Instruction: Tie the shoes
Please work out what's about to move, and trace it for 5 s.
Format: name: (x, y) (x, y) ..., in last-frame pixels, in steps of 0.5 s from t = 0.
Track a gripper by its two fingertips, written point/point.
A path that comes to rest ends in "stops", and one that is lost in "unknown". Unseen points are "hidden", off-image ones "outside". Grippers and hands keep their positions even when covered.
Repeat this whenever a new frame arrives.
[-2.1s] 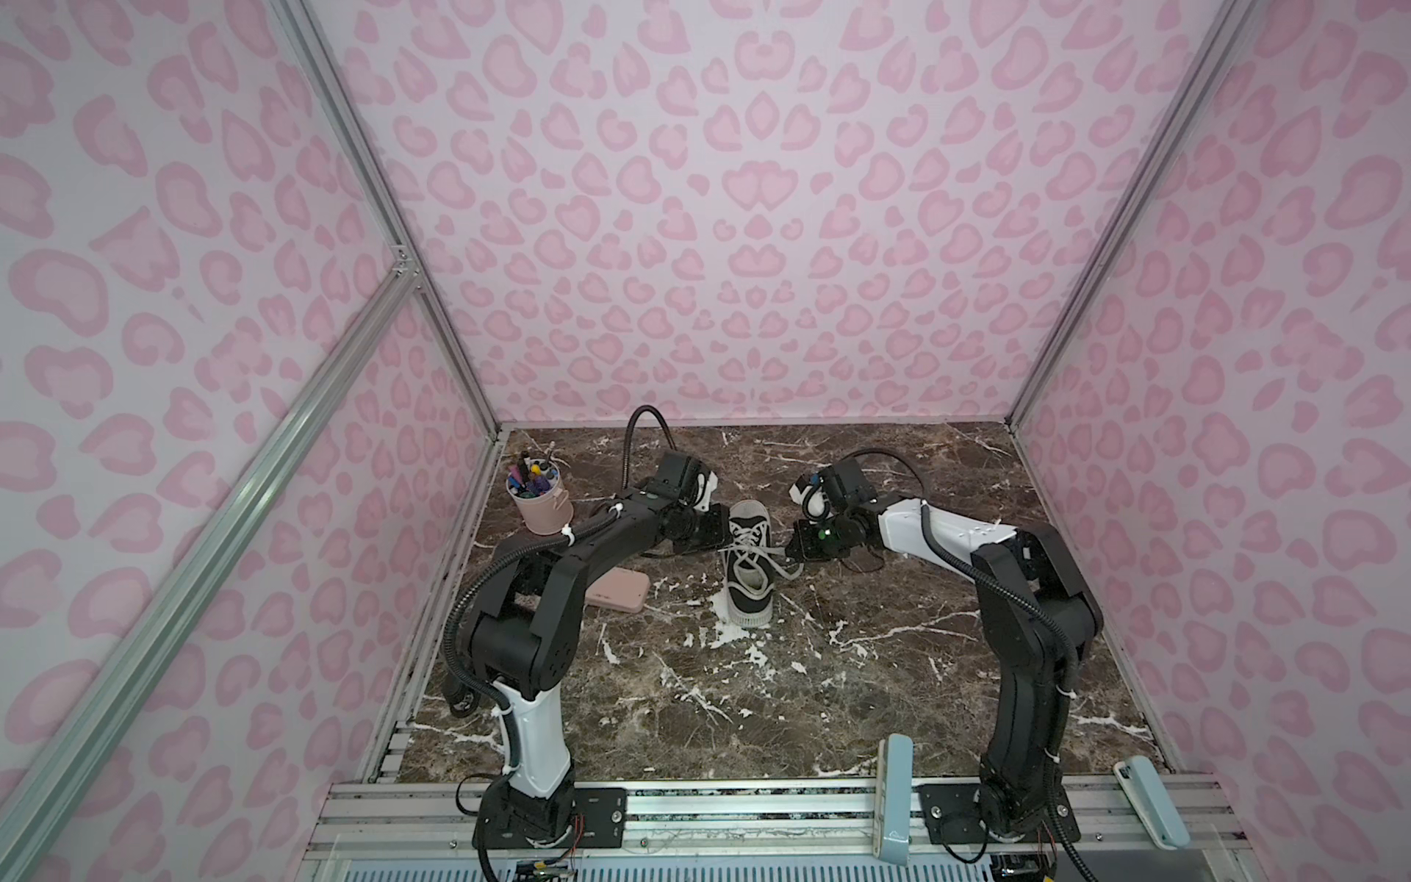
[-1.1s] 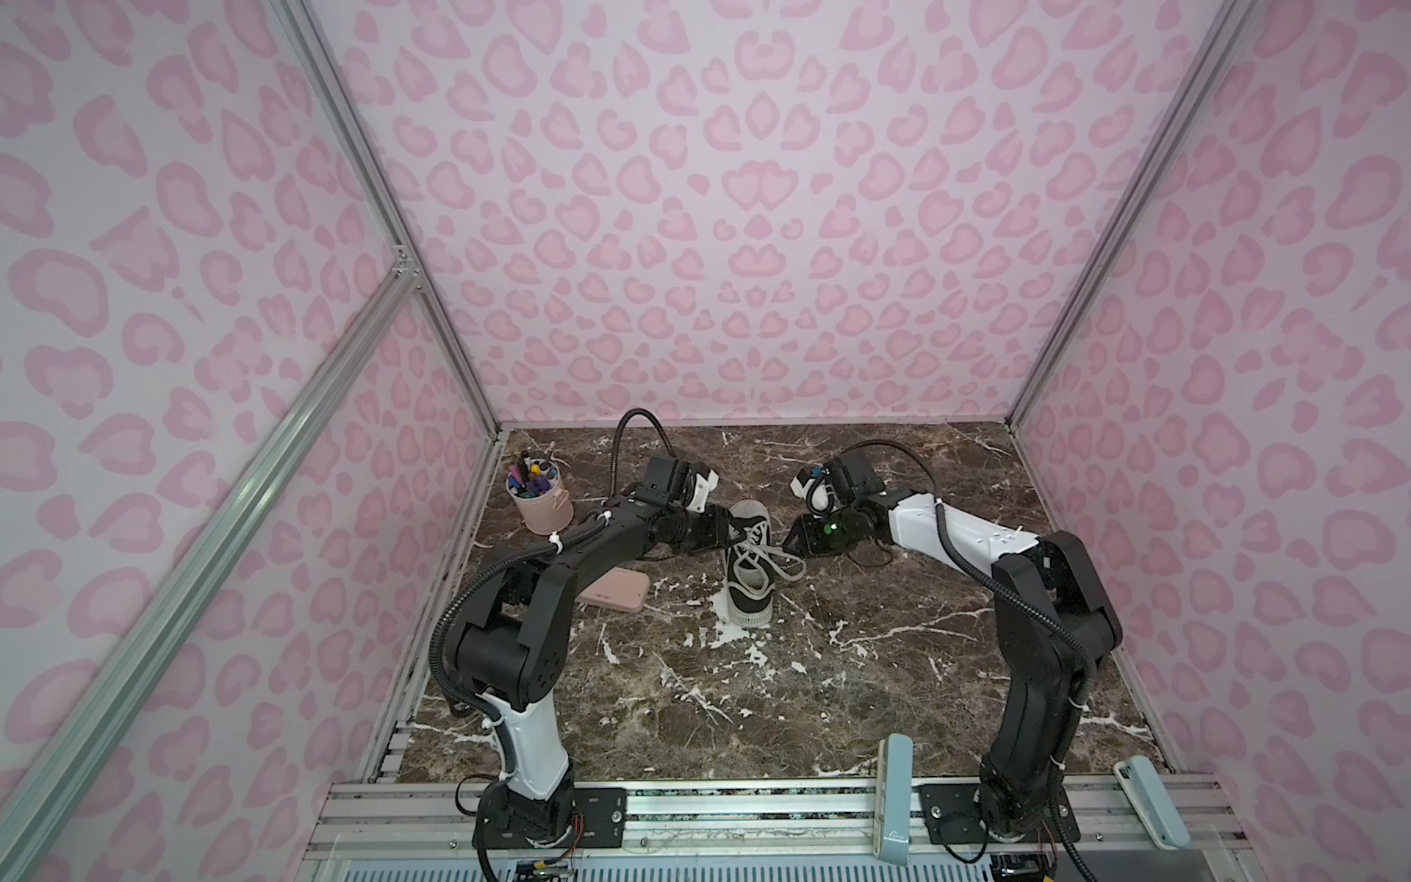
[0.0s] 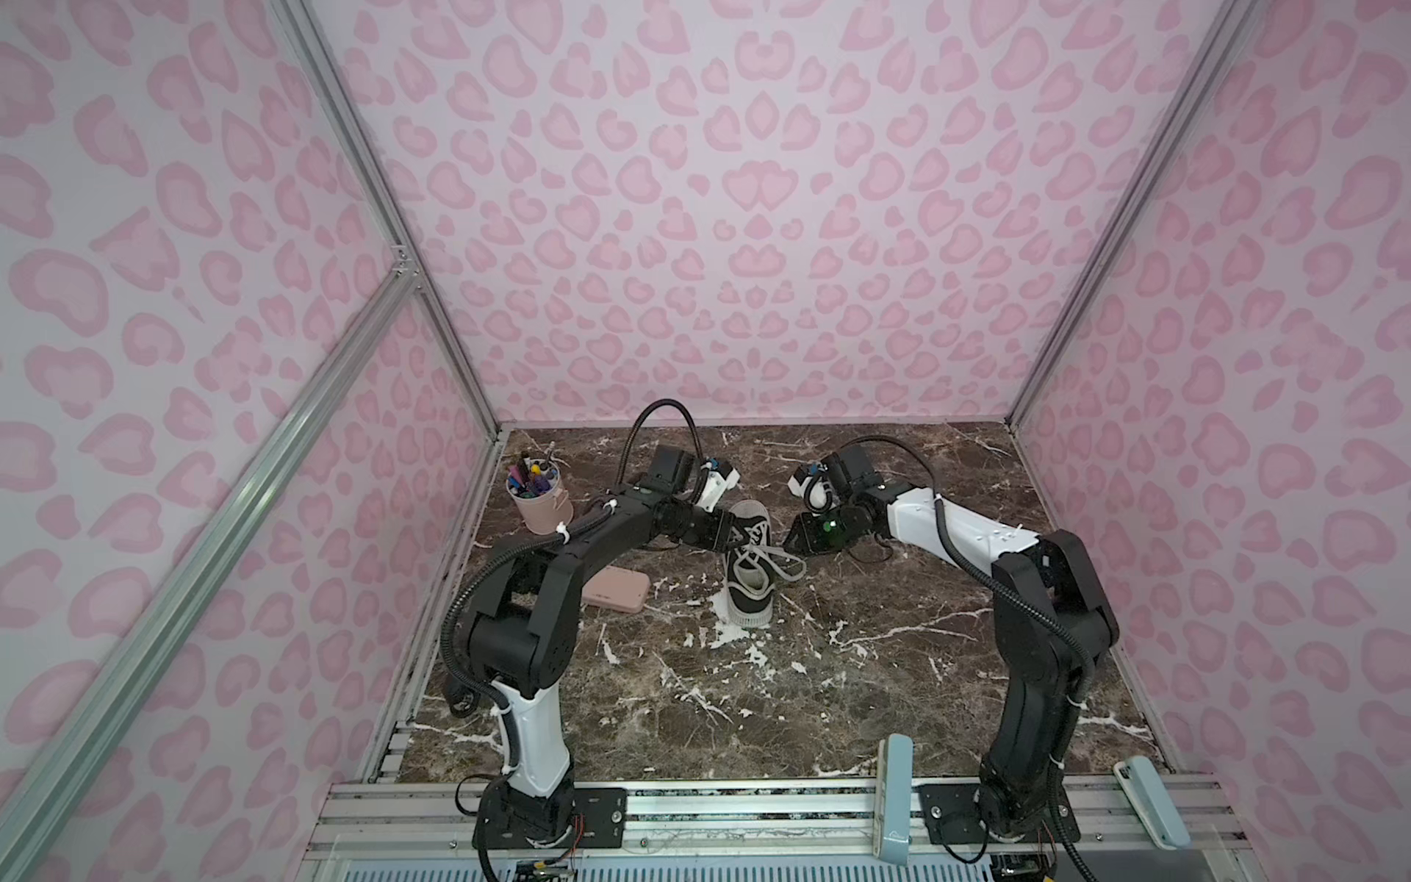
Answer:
robot's left gripper: (735, 537)/(749, 540) (736, 544)/(748, 548) (740, 550)/(740, 550) (739, 548)/(739, 548) (736, 552)/(736, 552) (730, 552)/(730, 552) (729, 553)/(729, 553) (727, 556)/(727, 556) (715, 559)/(715, 559) (703, 560)/(703, 560) (699, 567)/(718, 568)
robot's right gripper: (785, 548)/(794, 547) (782, 548)/(791, 547) (766, 543)/(776, 541) (749, 537)/(758, 536) (749, 544)/(758, 542) stops

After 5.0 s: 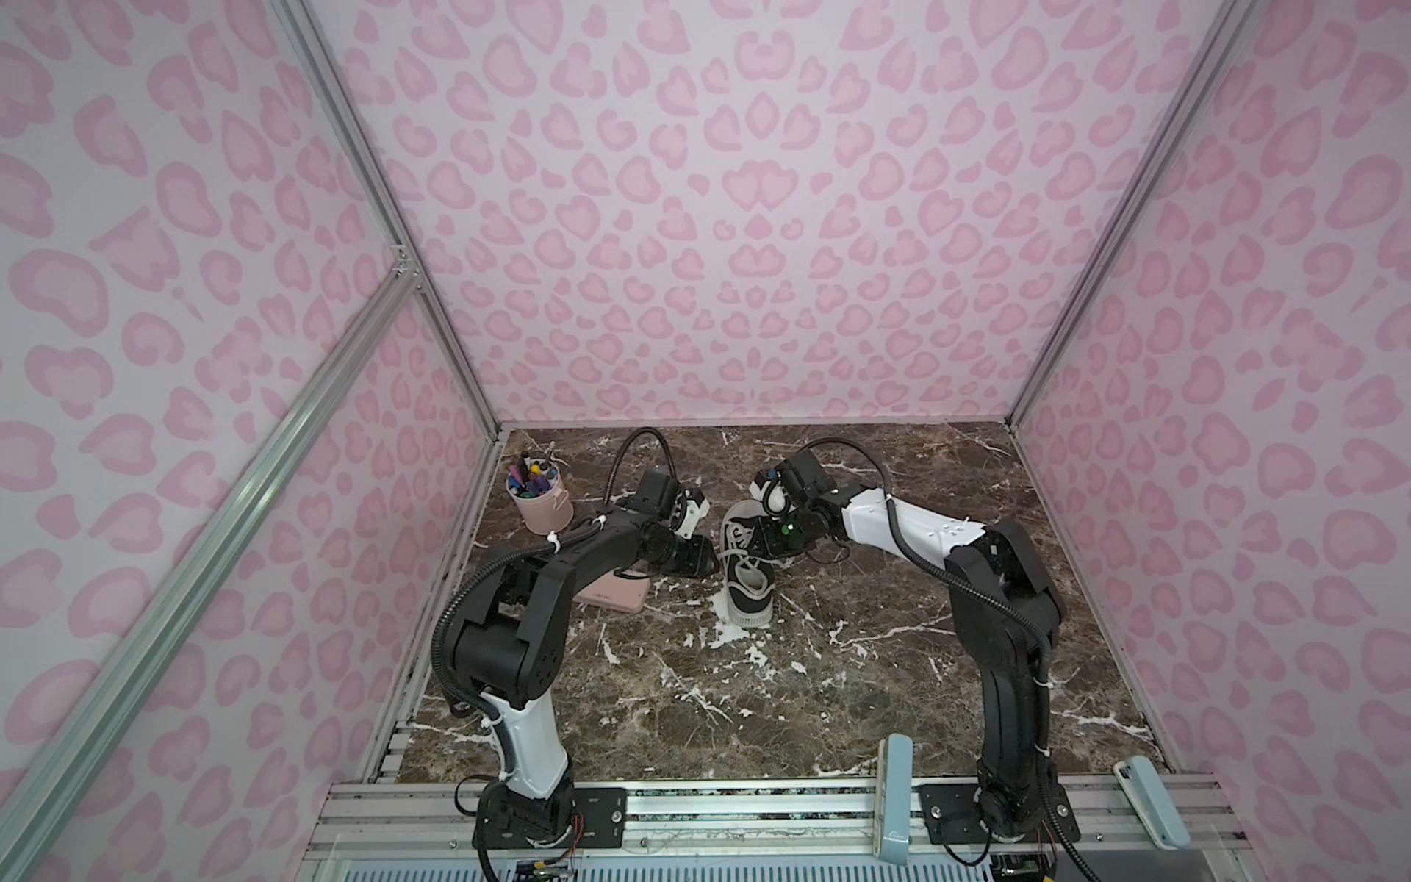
robot's left gripper: (700, 567)/(717, 569) (695, 534)/(720, 534) (717, 537)/(733, 537) (725, 531)/(734, 531) (735, 526)/(735, 526) (711, 532)/(711, 532) (697, 533)/(697, 533) (695, 547)/(696, 547) (666, 543)/(712, 552) (619, 517)/(669, 518) (589, 523)/(643, 524)
robot's right gripper: (750, 551)/(759, 550) (748, 543)/(759, 542) (749, 544)/(758, 543) (749, 547)/(757, 546) (750, 549)/(759, 548) (751, 551)/(759, 550) (750, 552)/(758, 551) (749, 551)/(758, 550) (764, 528)/(785, 527) (857, 502)/(900, 508) (911, 517)/(963, 527)

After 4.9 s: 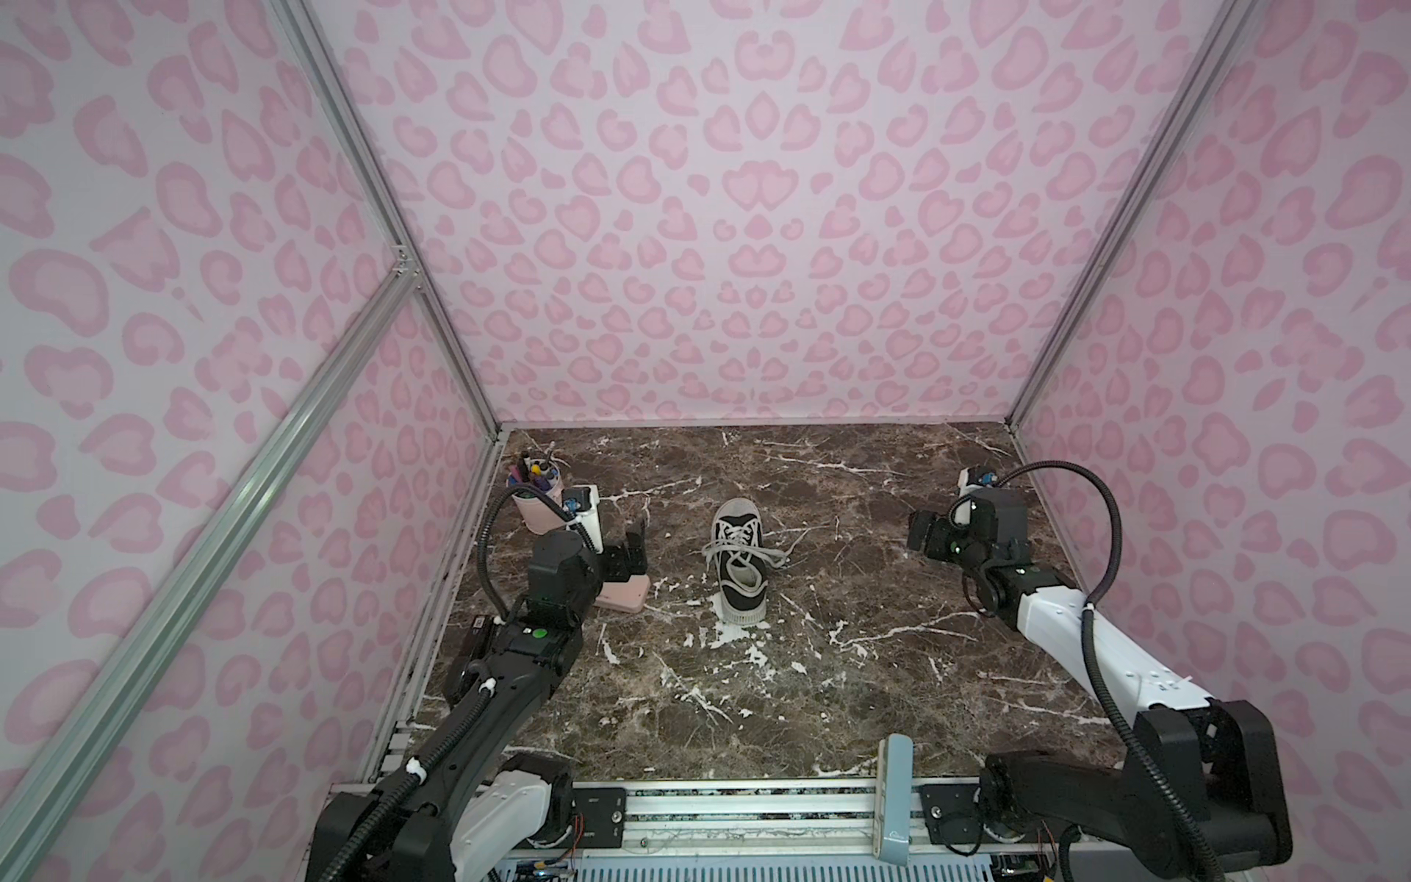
robot's left gripper: (588, 522)/(641, 523) (645, 538)/(686, 545) (683, 546)/(703, 551) (713, 543)/(726, 548) (723, 540)/(723, 540) (720, 538)/(720, 538) (716, 541)/(716, 541) (707, 540)/(707, 540) (699, 542)/(714, 547) (694, 543)/(708, 547) (697, 524)/(711, 528)
robot's right gripper: (911, 518)/(963, 528) (855, 513)/(900, 518) (769, 528)/(794, 529) (751, 535)/(768, 536) (748, 536)/(764, 537) (737, 541)/(744, 541) stops

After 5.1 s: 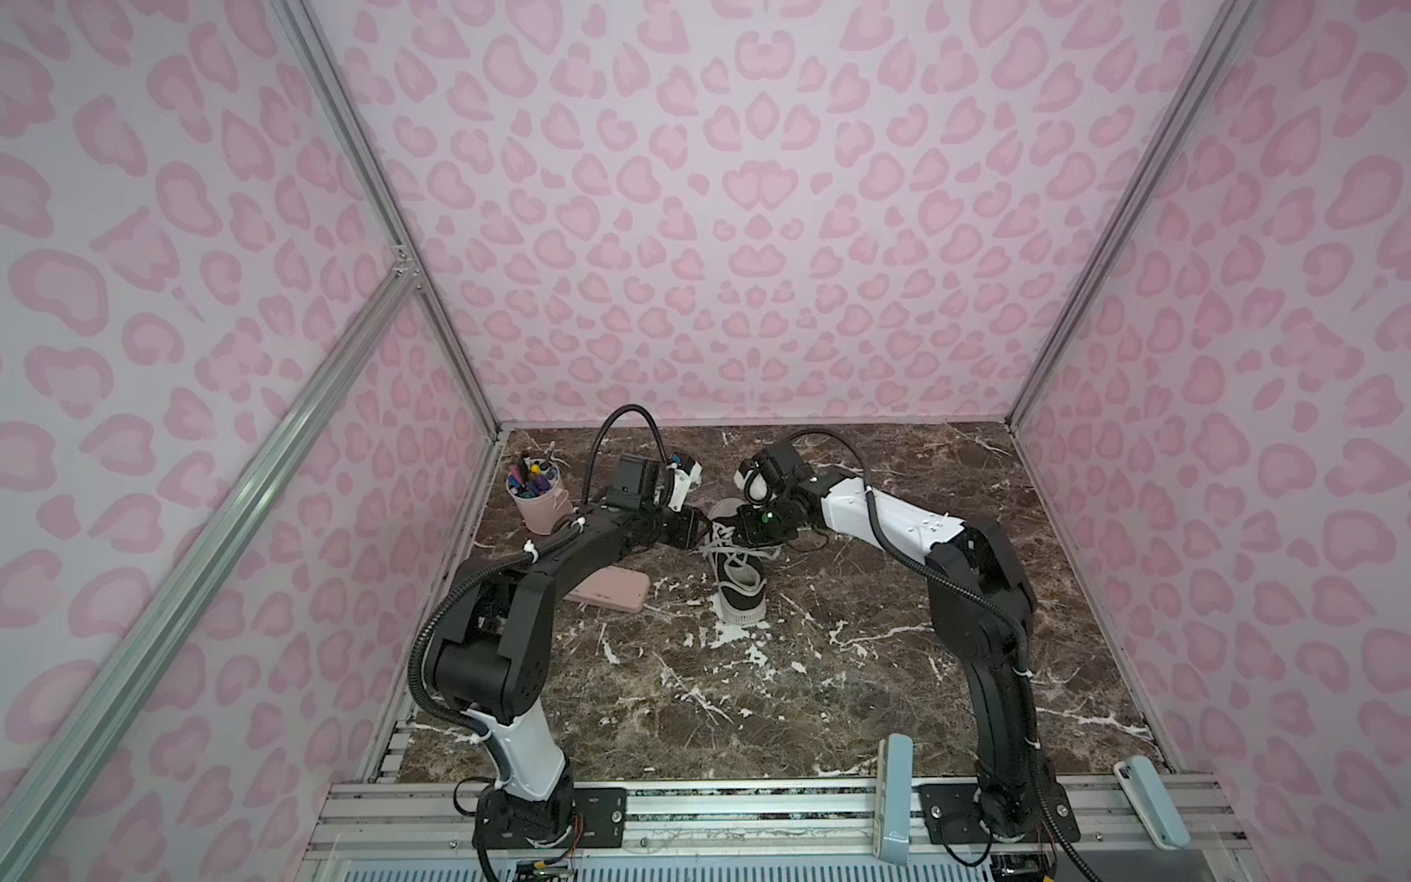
robot's left gripper: (698, 523)/(712, 527) (704, 529)/(717, 533) (711, 541)/(724, 545) (716, 533)/(732, 538) (730, 543)/(738, 546) (728, 537)/(741, 541) (732, 531)/(743, 533) (729, 536)/(738, 538) stops

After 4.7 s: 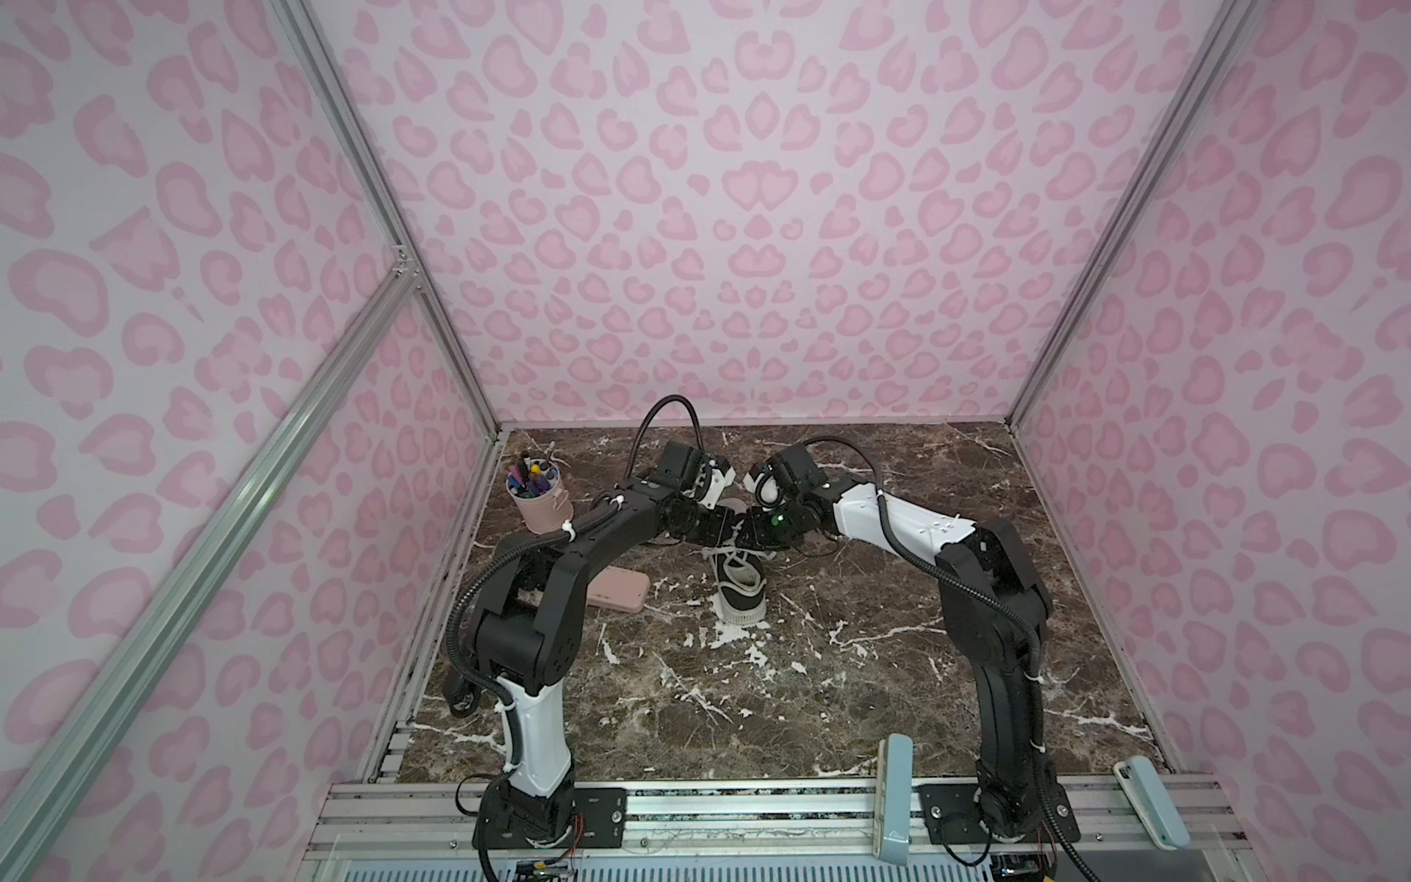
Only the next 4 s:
robot's left gripper: (731, 534)/(731, 534) (725, 534)/(725, 534) (711, 540)/(711, 540) (702, 539)/(702, 539) (674, 530)/(718, 532) (606, 513)/(658, 513) (538, 556)/(593, 546) (541, 547)/(594, 541) (544, 541)/(595, 536)
robot's right gripper: (737, 543)/(746, 543) (738, 546)/(747, 546) (738, 547)/(747, 547) (738, 547)/(747, 547) (733, 540)/(748, 540) (770, 514)/(811, 516) (902, 523)/(954, 529) (949, 537)/(1007, 548) (931, 531)/(987, 537)

